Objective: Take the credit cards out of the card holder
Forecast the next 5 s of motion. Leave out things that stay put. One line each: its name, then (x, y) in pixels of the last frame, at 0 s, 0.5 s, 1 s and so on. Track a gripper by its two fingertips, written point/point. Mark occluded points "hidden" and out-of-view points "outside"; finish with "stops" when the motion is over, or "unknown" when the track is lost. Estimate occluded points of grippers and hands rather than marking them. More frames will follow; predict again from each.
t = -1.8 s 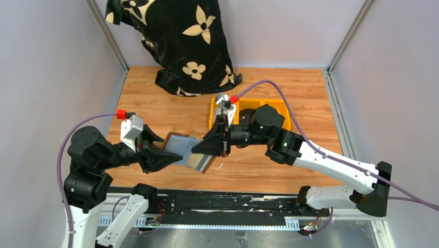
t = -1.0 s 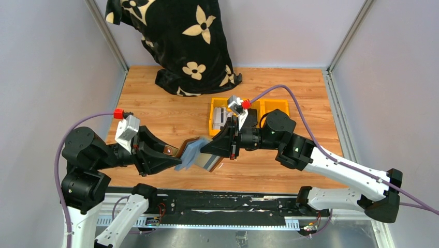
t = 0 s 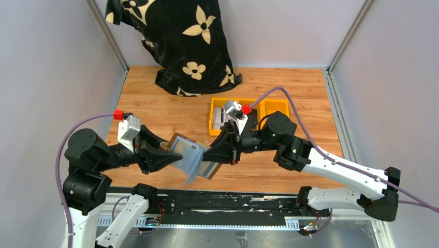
gold credit card: (209, 166) hidden hidden hidden hidden hidden hidden hidden hidden (200, 172) (200, 169)
robot's left gripper: (181, 147)/(182, 154) (182, 156)/(182, 158) (179, 147)/(181, 161) (180, 155)/(180, 160) (180, 160)/(180, 161) (175, 152)/(175, 152) (176, 156)/(176, 156) (178, 156)/(178, 157) (178, 154)/(179, 164) (178, 153)/(179, 157) (179, 154)/(179, 154)
robot's right gripper: (199, 157)/(199, 157) (199, 159)/(199, 159) (199, 154)/(199, 154) (201, 154)/(201, 154) (202, 156)/(202, 156) (207, 154)/(211, 137) (202, 154)/(204, 134) (194, 154)/(194, 153) (199, 156)/(199, 155) (199, 163)/(199, 163) (213, 173)/(208, 152)

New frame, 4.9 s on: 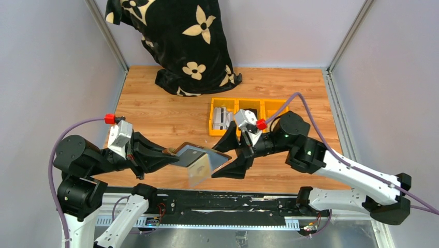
brown card holder with blue sleeves: (200, 159) (196, 156) (196, 157) (199, 160) (197, 162) (197, 153) (196, 145) (195, 142) (191, 141) stops
black credit card: (188, 157) (186, 155) (187, 157) (188, 160) (186, 163) (187, 154) (188, 145) (187, 142) (185, 142) (184, 140) (187, 142)
gold credit card: (200, 170) (201, 164) (204, 165) (209, 168) (207, 169) (206, 159) (205, 148) (203, 144) (201, 145) (197, 155) (198, 156)
robot's left gripper: (179, 155)/(179, 155) (175, 148)/(175, 148) (178, 156)/(178, 156) (183, 153)/(183, 157) (186, 153)/(186, 164) (187, 158)/(187, 159) (189, 141)/(190, 141) (189, 141)/(189, 142) (188, 142)/(188, 143) (189, 146)/(189, 150) (189, 146)/(189, 150)
robot's right gripper: (211, 174)/(206, 155) (218, 159)/(217, 135) (200, 158)/(198, 147) (196, 157)/(196, 157) (190, 161)/(190, 161) (195, 162)/(193, 149) (210, 152)/(210, 139) (195, 156)/(195, 148) (191, 152)/(191, 149) (187, 147)/(187, 147) (190, 149)/(190, 149)

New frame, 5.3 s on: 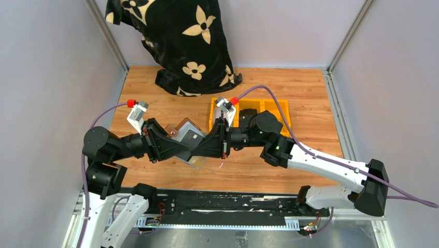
brown card holder with blue sleeves: (189, 142) (189, 140) (189, 139) (189, 138) (184, 135) (183, 134) (185, 137) (186, 139) (188, 144) (190, 150) (189, 155)
black credit card: (189, 144) (190, 144) (191, 144) (196, 148) (216, 140) (244, 124) (251, 119) (248, 120) hidden hidden hidden
gold credit card: (199, 157) hidden hidden hidden (192, 140) (193, 141) (194, 145) (194, 147) (195, 152) (196, 159) (195, 165)
robot's left gripper: (189, 144)/(189, 146) (188, 142)/(188, 143) (187, 141)/(187, 142) (186, 140)/(186, 141) (181, 136)/(182, 137) (178, 134)/(178, 135) (179, 137)/(180, 138) (180, 139)/(181, 141) (181, 142)/(181, 143) (184, 150)/(184, 151) (184, 156)/(184, 157)
robot's right gripper: (191, 151)/(191, 151) (194, 153)/(194, 153) (198, 153)/(195, 149) (197, 149)/(197, 149) (215, 149)/(215, 149) (251, 121)/(251, 121) (254, 117)/(254, 117) (245, 119)/(245, 119) (242, 105)/(255, 102) (216, 146)/(213, 127) (190, 168)/(187, 156)

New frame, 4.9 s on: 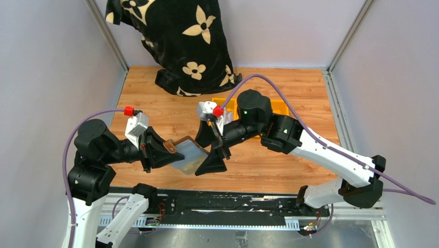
brown card holder with blue sleeves: (189, 154) (187, 156) (186, 153) (187, 158) (187, 159) (187, 152) (186, 148) (185, 147) (177, 150) (174, 150) (173, 150)
gold credit card: (195, 164) (193, 167) (191, 165) (188, 170) (187, 170) (184, 164) (180, 158) (175, 154) (165, 153) stops
robot's left gripper: (184, 154)/(185, 155) (184, 155)/(184, 167) (181, 153)/(182, 158) (182, 158)/(182, 159) (183, 163)/(183, 164) (182, 154)/(184, 177) (186, 154)/(186, 155) (179, 149)/(180, 150) (170, 149)/(170, 149) stops
robot's right gripper: (195, 172)/(189, 153) (185, 155)/(185, 155) (189, 151)/(189, 150) (188, 158)/(188, 147) (190, 167)/(188, 157) (190, 152)/(190, 152) (193, 150)/(193, 150) (196, 143)/(204, 123) (185, 151)/(192, 131) (176, 152)/(183, 132) (174, 154)/(181, 133)

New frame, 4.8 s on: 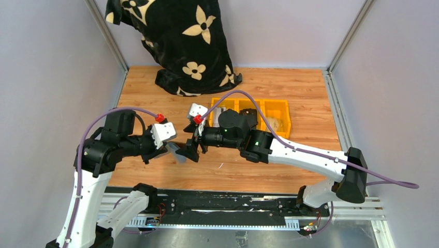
brown card holder with blue sleeves: (173, 151) (173, 149) (173, 147) (183, 157) (188, 160) (187, 153) (187, 146) (187, 150) (186, 151) stops
gold credit card: (162, 153) (162, 152) (163, 151) (169, 160) (175, 161) (175, 154) (177, 147) (177, 152) (176, 152) (175, 153) (178, 156)
robot's left gripper: (167, 149)/(167, 150) (167, 147)/(167, 148) (168, 148)/(168, 149) (170, 146)/(175, 166) (180, 155)/(181, 162) (181, 153)/(182, 154) (182, 143)/(182, 144) (184, 155)/(184, 156) (183, 153)/(183, 154) (182, 151)/(182, 152) (185, 157)/(185, 163)
robot's right gripper: (176, 151)/(183, 131) (170, 159)/(176, 138) (174, 148)/(177, 142) (185, 154)/(185, 154) (192, 160)/(192, 159) (200, 158)/(201, 142) (186, 158)/(186, 146) (191, 159)/(190, 147) (185, 155)/(186, 147) (179, 147)/(179, 146) (186, 151)/(186, 151)

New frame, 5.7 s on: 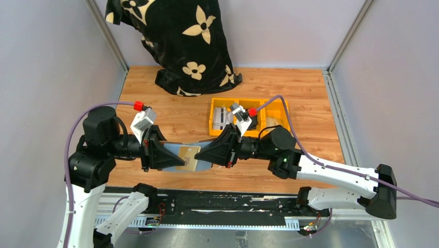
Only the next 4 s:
gold credit card: (189, 158) (190, 159) (192, 160) (193, 159) (199, 155) (227, 143) (262, 121) (279, 118) (282, 117)
robot's right gripper: (195, 154)/(195, 154) (193, 155)/(193, 154) (199, 156)/(199, 156) (201, 160)/(199, 153) (192, 156)/(192, 156) (225, 144)/(225, 144) (261, 120)/(261, 120) (279, 116)/(279, 116) (282, 114)/(282, 114)

